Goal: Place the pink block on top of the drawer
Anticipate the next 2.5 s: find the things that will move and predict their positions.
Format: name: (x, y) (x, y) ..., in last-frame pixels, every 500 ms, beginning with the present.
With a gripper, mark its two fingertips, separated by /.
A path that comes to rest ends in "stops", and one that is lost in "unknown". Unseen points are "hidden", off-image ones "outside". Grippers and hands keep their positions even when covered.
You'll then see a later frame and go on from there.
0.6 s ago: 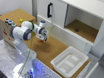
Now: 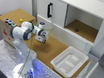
pink block: hidden hidden (41, 39) (38, 29) (33, 19) hidden
gripper: (44, 40)/(40, 38) (44, 40)/(40, 38) (43, 38)/(41, 38) (39, 28)/(37, 29) (34, 17)/(32, 19) (29, 14)/(28, 16)

